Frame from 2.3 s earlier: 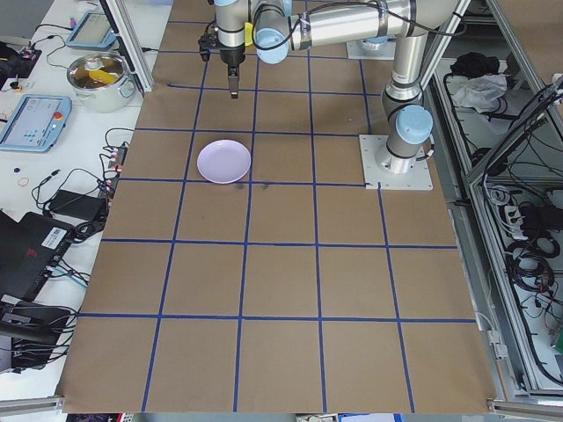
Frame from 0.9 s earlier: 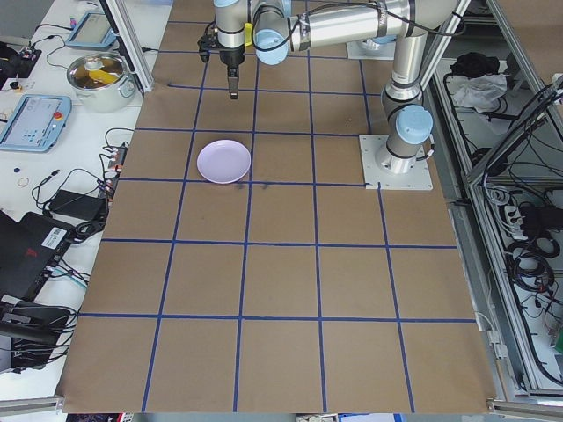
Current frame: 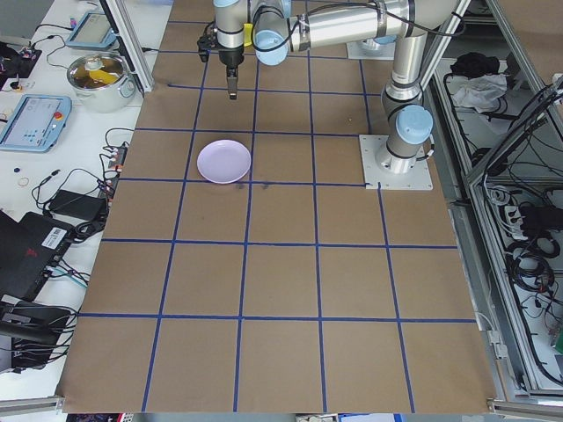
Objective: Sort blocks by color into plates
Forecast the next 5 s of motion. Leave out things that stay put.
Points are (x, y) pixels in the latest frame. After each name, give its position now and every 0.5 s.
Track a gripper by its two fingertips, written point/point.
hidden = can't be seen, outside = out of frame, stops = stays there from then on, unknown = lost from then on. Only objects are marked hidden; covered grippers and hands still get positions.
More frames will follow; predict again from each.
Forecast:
purple block: hidden hidden (277, 84) (279, 92) (280, 98) stops
left gripper: (232, 99)/(233, 95) (232, 100)/(233, 95) (232, 100)/(232, 96) (232, 101)/(232, 96) (233, 101)/(233, 97) (233, 101)/(233, 97) (245, 96)/(245, 91) (258, 89)/(258, 85) (271, 95)/(271, 89) (276, 100)/(276, 93) (277, 104)/(277, 98)
right gripper: (267, 51)/(267, 46) (270, 67)/(270, 62) (273, 84)/(273, 79) (275, 95)/(275, 89) (274, 94)/(274, 87) (273, 84)/(272, 78) outside outside outside outside outside

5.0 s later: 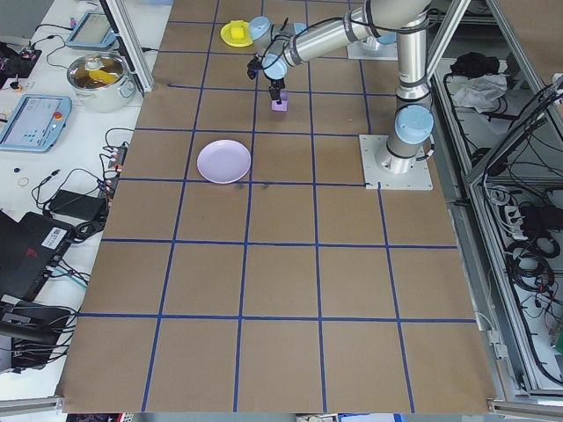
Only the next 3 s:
purple block: (280, 101) (274, 99) (267, 97) (258, 103) (242, 125) (225, 148) (217, 156)
left gripper: (277, 104)/(277, 98) (271, 101)/(272, 96) (265, 99)/(266, 94) (256, 105)/(257, 99) (240, 127)/(239, 122) (224, 150)/(222, 144) (218, 156)/(215, 151)

